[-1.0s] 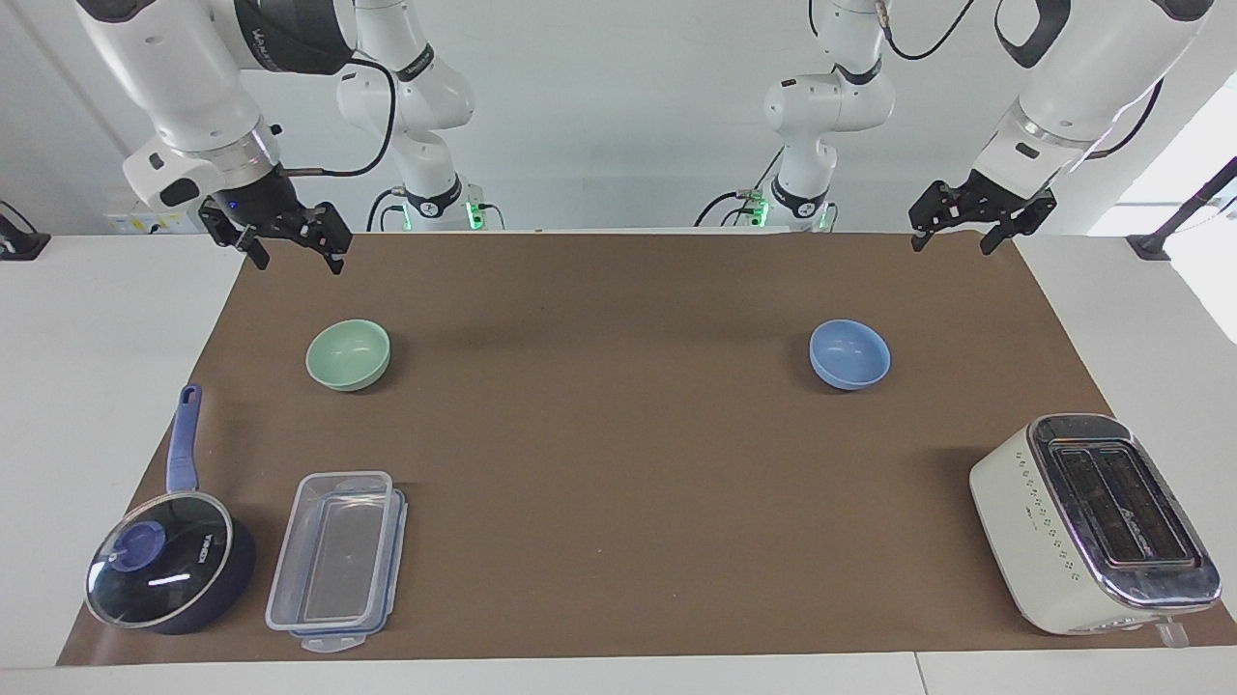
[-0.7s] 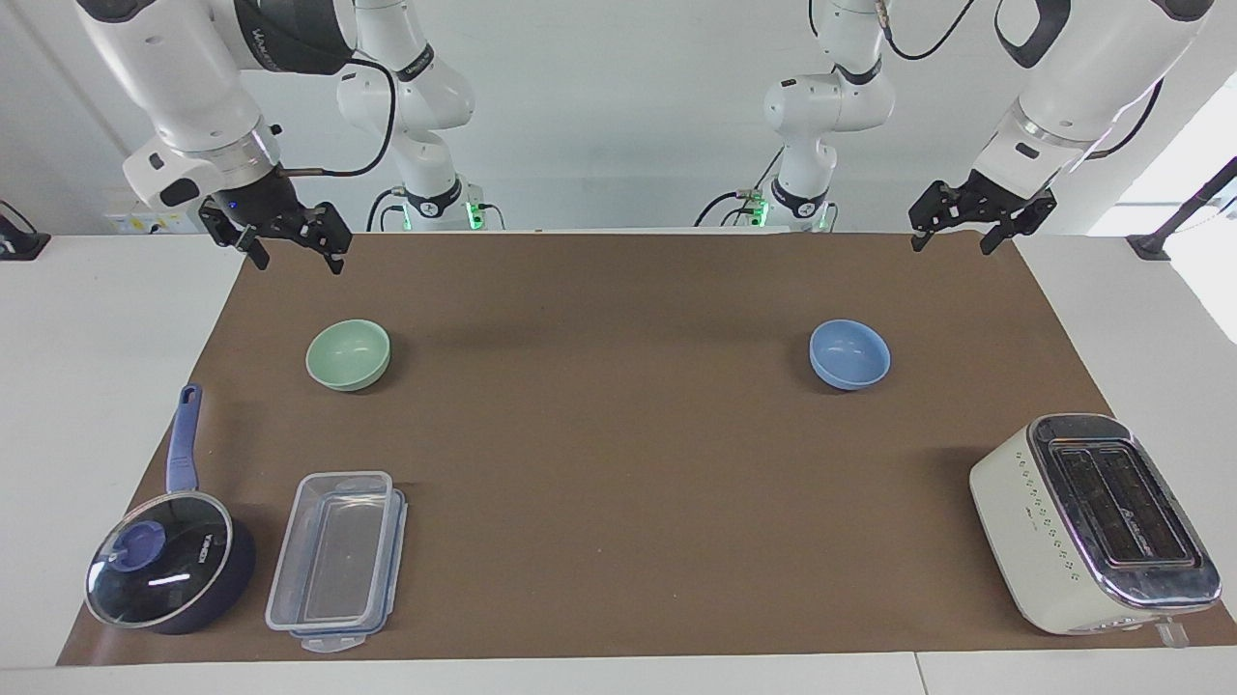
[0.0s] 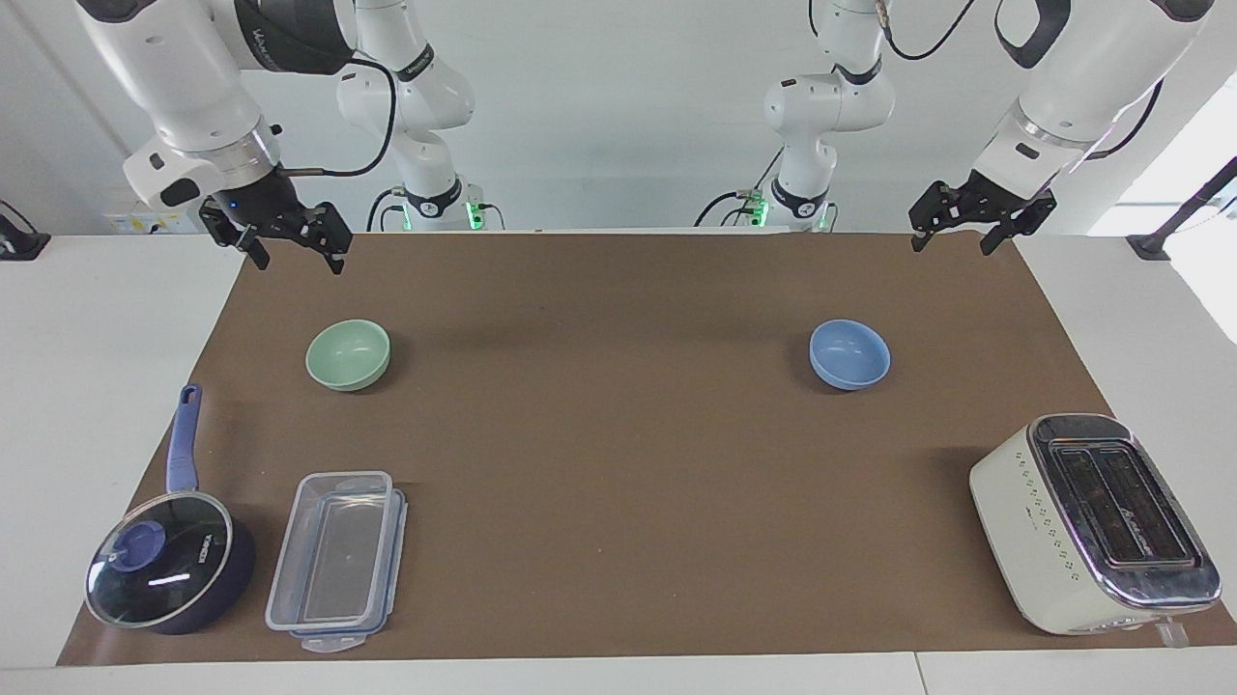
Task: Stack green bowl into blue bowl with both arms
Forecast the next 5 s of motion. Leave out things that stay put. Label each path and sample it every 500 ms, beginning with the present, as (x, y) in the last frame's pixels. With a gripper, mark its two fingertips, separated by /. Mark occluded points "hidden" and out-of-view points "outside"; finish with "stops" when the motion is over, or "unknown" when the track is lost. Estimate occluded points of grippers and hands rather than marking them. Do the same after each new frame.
green bowl: (348, 355) (348, 355) (348, 355) (348, 355) (348, 355) (348, 355) (348, 355) (344, 359) (368, 342) (453, 331) (568, 323)
blue bowl: (848, 355) (848, 355) (848, 355) (848, 355) (844, 354) (834, 357) (684, 352) (618, 351) stops
robot's left gripper: (921, 246)/(985, 249) (899, 298)/(955, 298) (862, 336)/(911, 338) (861, 352)/(900, 356) (861, 361)/(882, 363) (870, 363)/(872, 363) (703, 351)/(705, 351) (649, 353)/(651, 353) (639, 354)/(666, 353) (725, 340)/(776, 336) (879, 300)/(935, 302)
robot's right gripper: (267, 264)/(336, 269) (270, 264)/(339, 269) (270, 275)/(336, 279) (270, 310)/(330, 313) (272, 341)/(326, 343) (286, 354)/(337, 357) (302, 358)/(331, 359) (308, 360)/(311, 360) (309, 346)/(312, 346) (419, 329)/(422, 329) (529, 330)/(531, 330)

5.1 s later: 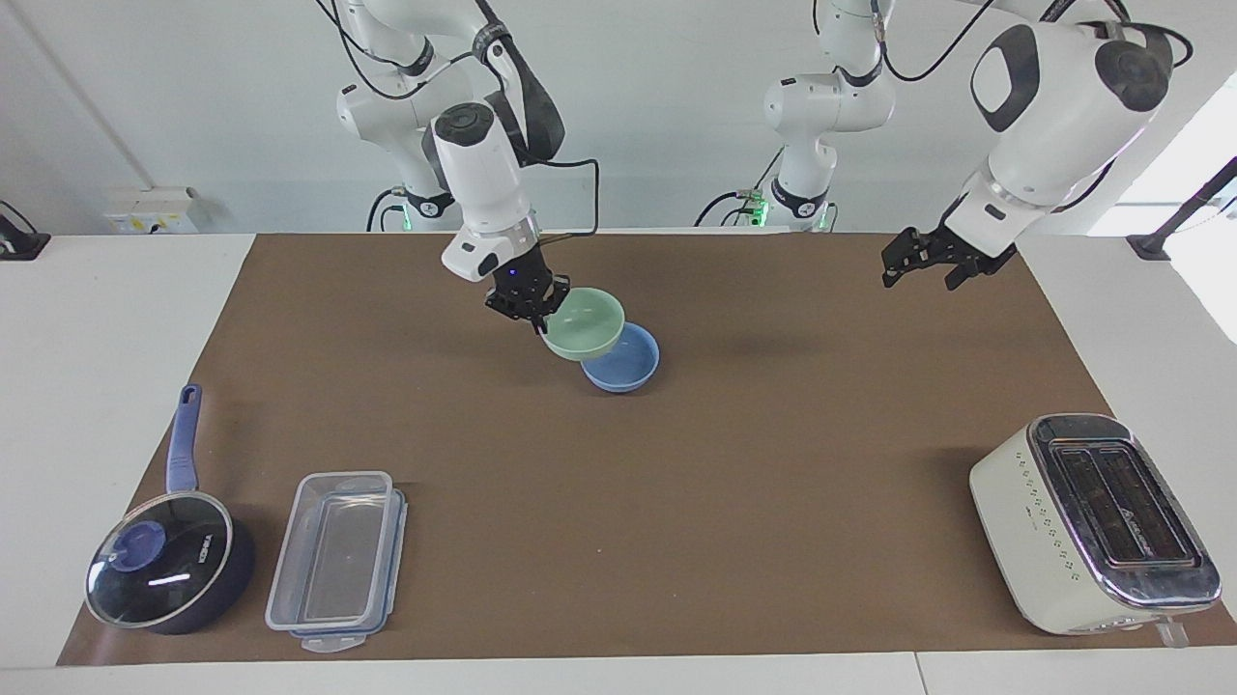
green bowl: (582, 322) (614, 339) (617, 342) stops
robot's left gripper: (887, 289)/(944, 291) (903, 259)/(964, 261) (913, 261)/(974, 261) (920, 234)/(984, 234) (924, 254)/(987, 253) (928, 267)/(992, 267) (918, 257)/(981, 257) stops
robot's right gripper: (538, 332)/(541, 331) (576, 349)/(579, 348) (578, 351)/(580, 350) (586, 352)/(588, 351) (582, 352)/(584, 352) (581, 353)/(587, 352) (529, 356)/(575, 346) (400, 336)/(457, 335) (321, 317)/(381, 324) (282, 297)/(348, 305) (269, 282)/(336, 290)

